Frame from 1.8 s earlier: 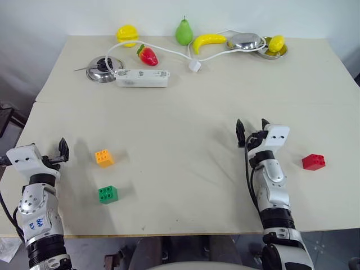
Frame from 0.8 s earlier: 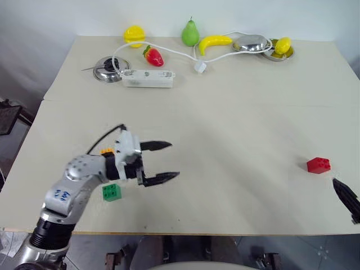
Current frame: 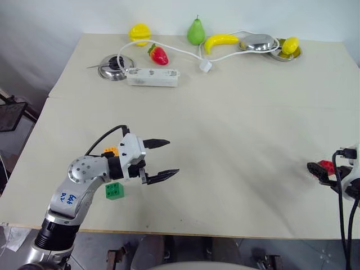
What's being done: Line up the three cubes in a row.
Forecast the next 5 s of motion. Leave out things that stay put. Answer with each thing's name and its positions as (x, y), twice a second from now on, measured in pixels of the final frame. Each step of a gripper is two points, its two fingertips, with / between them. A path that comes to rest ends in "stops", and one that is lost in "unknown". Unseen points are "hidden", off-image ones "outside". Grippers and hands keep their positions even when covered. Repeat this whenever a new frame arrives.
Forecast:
red toy block: (323, 168) (293, 161) (263, 154) (257, 151) (256, 151) (258, 152) (260, 153) (261, 154) (264, 155) stops
green toy block: (115, 191) (113, 192) (111, 193) (109, 194) (108, 194) (110, 194) (111, 193) (112, 191) (176, 152) (223, 147) (222, 148)
orange toy block: (112, 154) (110, 156) (107, 157) (106, 158) (104, 158) (106, 157) (108, 157) (109, 156) (112, 155) stops
left gripper: (170, 142)/(179, 170) (151, 146)/(160, 173) (131, 150)/(141, 176) (122, 142)/(134, 169) (82, 152)/(100, 175) (46, 183)/(67, 203) (83, 188)/(97, 215) (107, 185)/(116, 200) (176, 145)/(181, 161) (223, 141)/(226, 154) (222, 138)/(225, 157)
right gripper: (308, 164)/(339, 153) (281, 163)/(301, 150) (255, 162)/(263, 147) (250, 158)/(252, 137) (244, 169)/(241, 141) (239, 189)/(236, 155) (243, 189)/(242, 156) (248, 196)/(248, 164) (267, 182)/(279, 155) (287, 179)/(310, 157) (287, 183)/(308, 161)

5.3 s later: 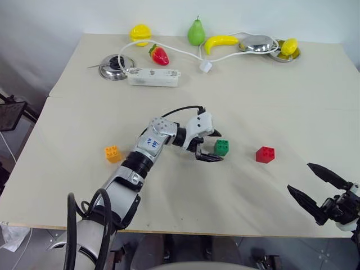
orange toy block: (113, 154) hidden (112, 155) (113, 154) (111, 155) (114, 155) (126, 150) (138, 145) (142, 142) (163, 142) (185, 144)
left gripper: (222, 136)/(224, 159) (148, 136)/(157, 158) (62, 158)/(85, 173) (74, 162)/(95, 176) (100, 158)/(124, 163) (106, 153)/(129, 153) (120, 146)/(140, 154) (135, 139)/(152, 156) (137, 138)/(153, 149) (160, 137)/(169, 147) (185, 138)/(189, 152)
right gripper: (287, 186)/(307, 164) (254, 179)/(265, 153) (225, 180)/(227, 148) (227, 180)/(229, 149) (229, 182)/(231, 151) (227, 183)/(230, 153) (234, 185)/(240, 156) (241, 187)/(249, 160) (243, 188)/(252, 161) (257, 190)/(268, 162) (271, 194)/(285, 167)

